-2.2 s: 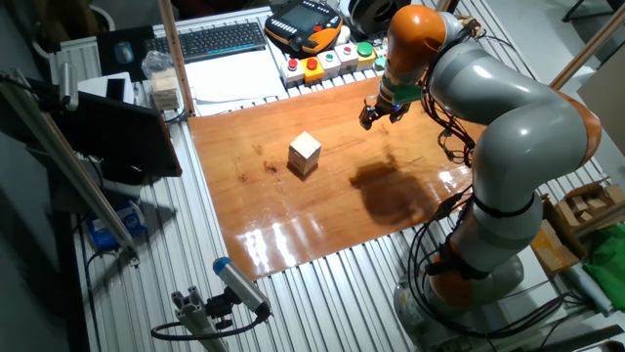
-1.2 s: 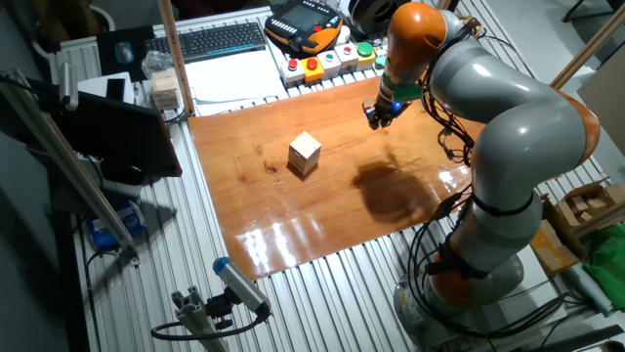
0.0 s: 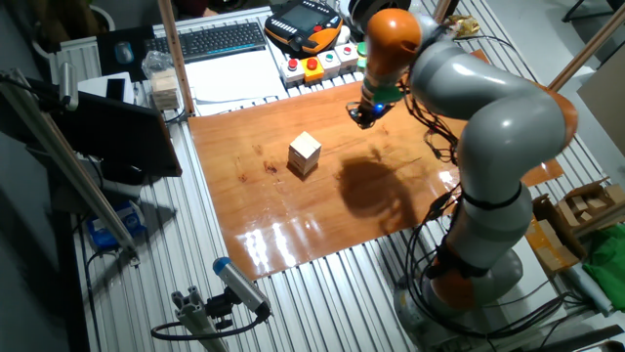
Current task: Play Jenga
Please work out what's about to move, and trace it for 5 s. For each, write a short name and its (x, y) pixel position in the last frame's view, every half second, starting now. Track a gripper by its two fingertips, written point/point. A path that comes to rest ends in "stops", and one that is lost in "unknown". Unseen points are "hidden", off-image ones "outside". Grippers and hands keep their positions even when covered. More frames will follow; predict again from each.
gripper: (364, 126)/(364, 126) (356, 126)/(356, 126) (354, 126)/(354, 126) (351, 128)/(351, 128) (350, 128)/(350, 128) (350, 128)/(350, 128) (351, 128)/(351, 128) (351, 128)/(351, 128) (346, 130)/(346, 130) stops

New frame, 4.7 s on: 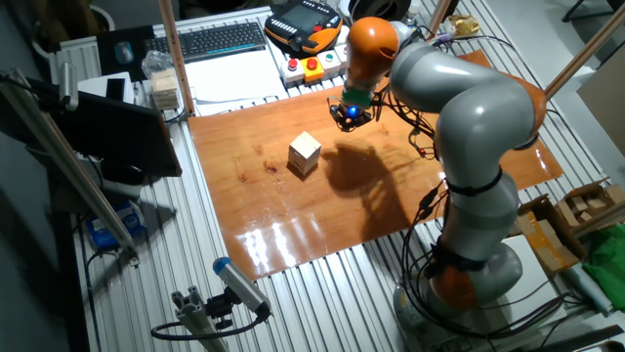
gripper: (343, 129)/(343, 129) (342, 129)/(342, 129) (339, 131)/(339, 131) (336, 133)/(336, 133) (333, 135)/(333, 135) (328, 138)/(328, 138) (327, 138)/(327, 138) stops

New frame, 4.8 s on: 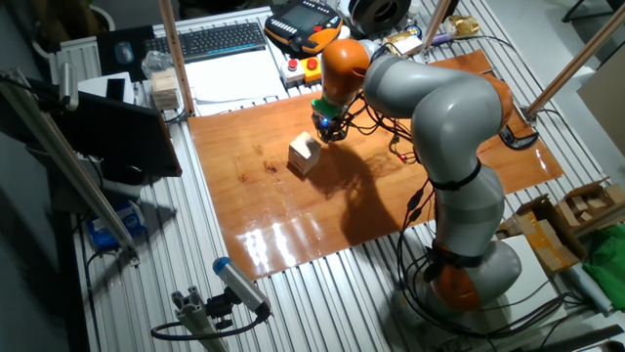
gripper: (324, 139)/(324, 139) (322, 139)/(324, 141) (316, 135)/(326, 144) (312, 136)/(323, 145) (310, 137)/(321, 146) (310, 138)/(320, 147) stops

